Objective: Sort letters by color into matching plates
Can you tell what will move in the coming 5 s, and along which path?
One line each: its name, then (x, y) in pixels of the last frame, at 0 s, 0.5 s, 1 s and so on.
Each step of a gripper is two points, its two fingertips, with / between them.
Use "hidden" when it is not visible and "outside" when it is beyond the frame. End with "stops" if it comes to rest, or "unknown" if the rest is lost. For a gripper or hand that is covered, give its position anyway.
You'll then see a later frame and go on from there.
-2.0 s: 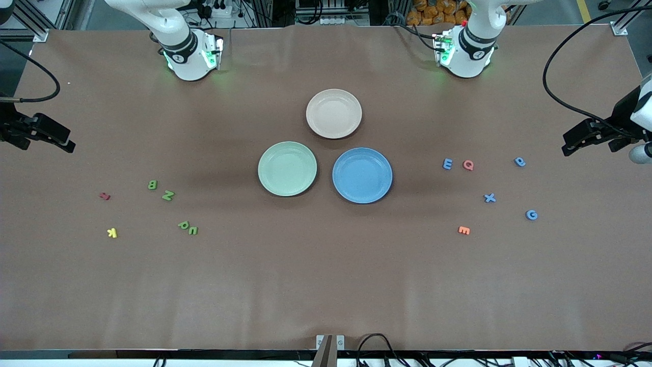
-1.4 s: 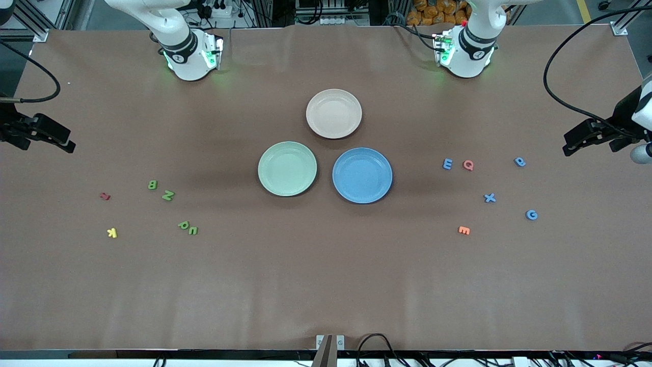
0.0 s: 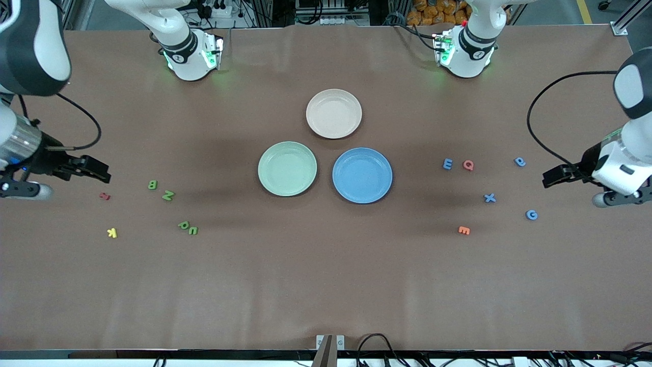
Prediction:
robot's left gripper: (546, 185)/(580, 180) (528, 195)/(559, 190) (517, 211)/(546, 205) (513, 216)/(540, 210) (520, 217)/(545, 209) (519, 217)/(544, 210) (522, 216)/(546, 208) (523, 215)/(545, 208) (526, 216)/(547, 210) (522, 217)/(542, 211) (523, 217)/(541, 213)
robot's right gripper: (72, 177)/(108, 179) (105, 188)/(137, 190) (126, 190)/(155, 192) (137, 195)/(160, 201) (143, 198)/(164, 206) (152, 194)/(171, 204) (161, 191)/(179, 203) stops

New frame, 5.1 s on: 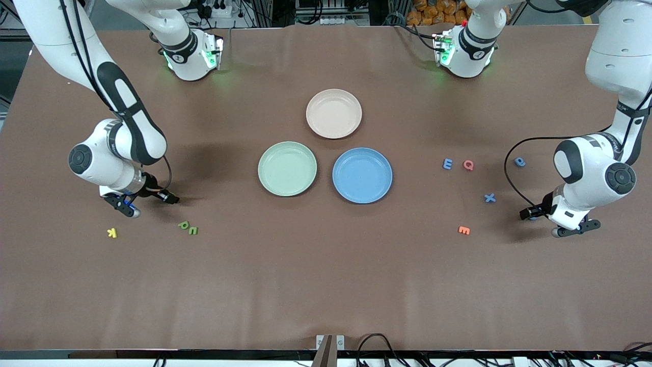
green letter N: (168, 195) (169, 196) (169, 197) (168, 199) (175, 198) (211, 187) (249, 176) (287, 164) stops
robot's left gripper: (523, 217)/(541, 213) (527, 218)/(536, 215) (527, 218)/(536, 216) (528, 214)/(537, 212) (530, 198)/(541, 197) (489, 186)/(500, 185) (451, 177)/(462, 176) (410, 167)/(422, 165) (377, 171)/(387, 168) (363, 176)/(372, 173) (361, 181)/(370, 178)
robot's right gripper: (165, 192)/(177, 200) (165, 193)/(176, 200) (167, 196)/(174, 200) (165, 198)/(172, 202) (171, 197)/(178, 201) (203, 191)/(211, 195) (249, 176)/(258, 180) (278, 163)/(287, 167) (274, 161)/(292, 168) (261, 168)/(284, 177) (211, 190)/(236, 197)

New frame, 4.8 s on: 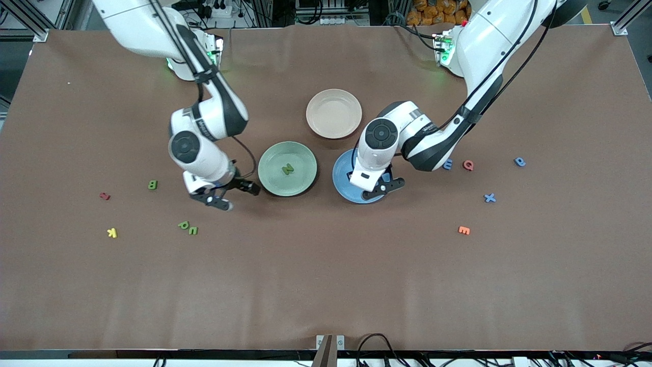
robot's left gripper: (362, 179)/(371, 176) (360, 185)/(373, 180) (363, 197)/(387, 186) (399, 205)/(425, 194) (439, 207)/(465, 190) (467, 196)/(497, 177) (510, 189)/(548, 177) (560, 188)/(598, 177) (562, 187)/(600, 177) (558, 192)/(594, 181) (532, 201)/(563, 192)
robot's right gripper: (233, 183)/(257, 191) (180, 198)/(206, 200) (137, 200)/(164, 198) (124, 195)/(151, 192) (131, 179)/(157, 175) (141, 178)/(166, 174) (145, 182)/(169, 178) (141, 182)/(166, 179) (140, 183)/(165, 181) stops

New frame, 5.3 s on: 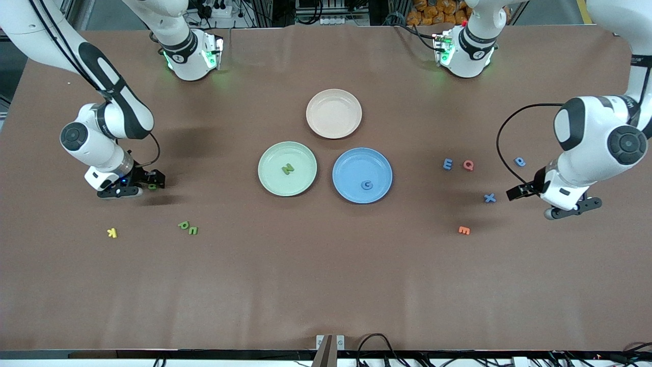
green letter B: (153, 185) (153, 185) (153, 185) hidden hidden hidden hidden hidden (277, 167) stops
robot's left gripper: (510, 198)/(538, 190) (492, 197)/(518, 190) (483, 199)/(508, 193) (483, 197)/(508, 194) (479, 198)/(503, 195) (483, 199)/(499, 197) (484, 200)/(493, 199) (481, 200)/(490, 198) (444, 193)/(454, 191) (413, 186)/(422, 184) (391, 180)/(400, 177)
robot's right gripper: (141, 188)/(162, 186) (143, 188)/(159, 187) (146, 189)/(155, 188) (146, 189)/(154, 188) (162, 192)/(169, 192) (193, 190)/(200, 191) (237, 172)/(244, 174) (264, 160)/(271, 162) (273, 164)/(282, 166) (262, 163)/(284, 170) (233, 179)/(255, 188)

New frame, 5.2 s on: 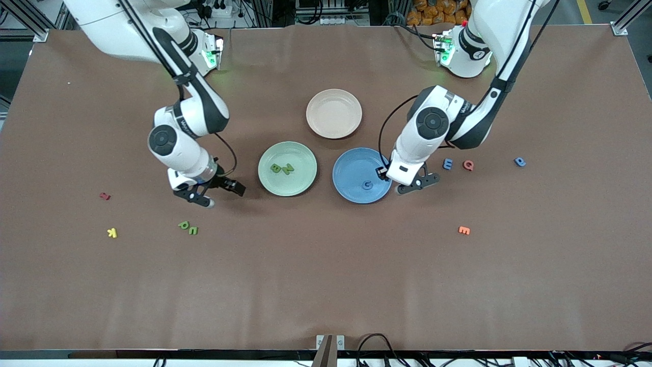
robot's left gripper: (386, 178)/(395, 175) (370, 175)/(379, 172) (364, 181)/(380, 175) (365, 184)/(389, 174) (385, 192)/(410, 182) (421, 197)/(447, 190) (449, 199)/(476, 193) (476, 201)/(502, 192) (496, 196)/(522, 187) (504, 188)/(530, 180) (512, 177)/(537, 169)
robot's right gripper: (221, 185)/(243, 193) (188, 197)/(211, 205) (182, 212)/(205, 222) (172, 217)/(195, 226) (162, 218)/(185, 228) stops

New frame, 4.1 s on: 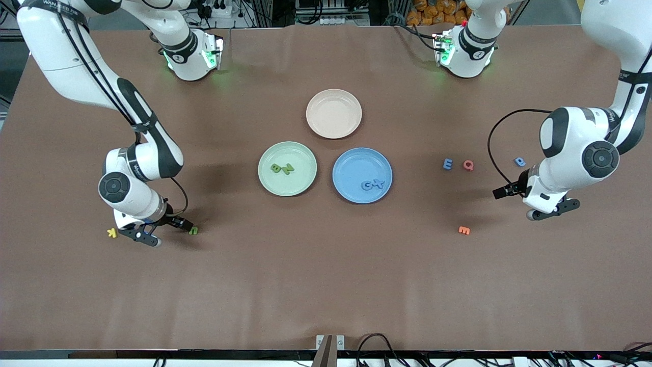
robot's left gripper: (497, 195)/(523, 186) (506, 187)/(532, 179) (511, 177)/(537, 169) (515, 170)/(539, 162) (519, 165)/(541, 154) (515, 164)/(534, 151) (516, 161)/(530, 151) (514, 161)/(528, 151) stops

